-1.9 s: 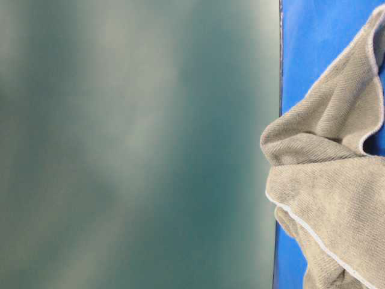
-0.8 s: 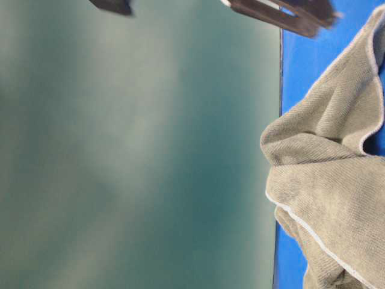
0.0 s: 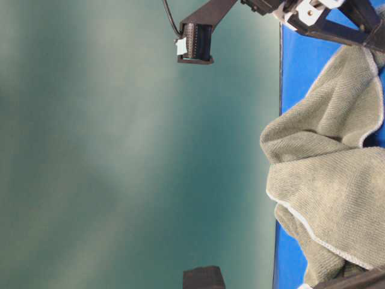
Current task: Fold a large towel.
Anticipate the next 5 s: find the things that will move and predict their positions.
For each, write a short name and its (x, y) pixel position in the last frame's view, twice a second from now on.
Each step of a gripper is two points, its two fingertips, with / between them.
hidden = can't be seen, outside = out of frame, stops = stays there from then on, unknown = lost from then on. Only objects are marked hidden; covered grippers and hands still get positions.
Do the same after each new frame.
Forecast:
large beige towel: (337, 175) (328, 176) (204, 160) (164, 148) (183, 144) (201, 144) (218, 145) (242, 146) (297, 146) (343, 147) (344, 149)
left gripper: (384, 269)/(384, 277) outside outside outside outside outside outside (120, 288)/(120, 288) outside outside outside
right gripper: (384, 49)/(384, 43) (338, 48)/(342, 42) outside outside outside outside outside outside outside outside outside

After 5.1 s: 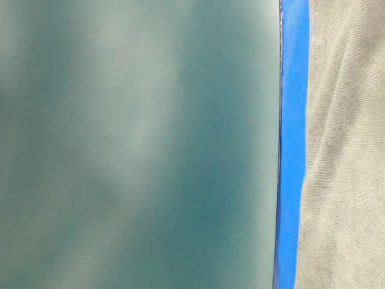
large beige towel: (345, 149) (345, 149) (345, 149) (344, 150) (343, 150) (305, 145) (267, 140) (238, 154) (202, 185) (229, 53) hidden
left gripper: outside outside outside outside outside outside outside outside (66, 246)/(69, 254) (124, 89)/(128, 88) (147, 17)/(152, 15)
right gripper: outside outside outside outside outside outside outside (132, 42)/(135, 38) (122, 76)/(125, 73) outside outside

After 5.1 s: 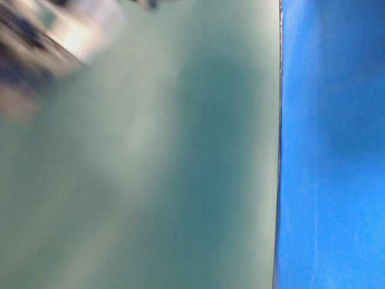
large beige towel: hidden (328, 114) (334, 108) (340, 104) (341, 101) (341, 101) (341, 101) (341, 102) (338, 107) (323, 113) (307, 119)
left gripper: (150, 7)/(155, 5) (384, 268)/(384, 276) (382, 271)/(383, 280) (376, 270)/(379, 280) outside (182, 157)/(186, 160) (240, 137)/(243, 140) (295, 135)/(297, 139) (288, 146)/(290, 151) (259, 170)/(261, 175) (230, 194)/(233, 200)
right gripper: outside (230, 108)/(233, 105) (243, 126)/(245, 123) (224, 126)/(227, 123) (194, 97)/(197, 94) (208, 51)/(211, 47) (261, 27)/(263, 22) (309, 32)/(311, 26) (300, 41)/(302, 36) (260, 53)/(263, 48) (220, 65)/(223, 60)

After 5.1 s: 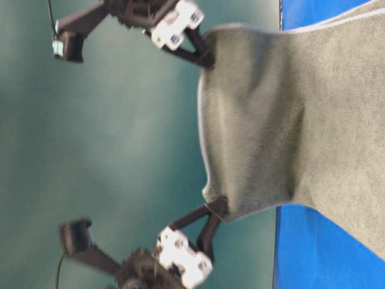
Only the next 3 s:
large beige towel: (304, 120) (332, 127) (353, 138) stops
left gripper: (224, 199)/(227, 205) (314, 250)/(317, 258) (373, 279)/(375, 287) outside outside outside outside
right gripper: (211, 67)/(214, 63) (298, 37)/(302, 31) (375, 32)/(379, 24) (384, 30)/(384, 21) outside outside outside

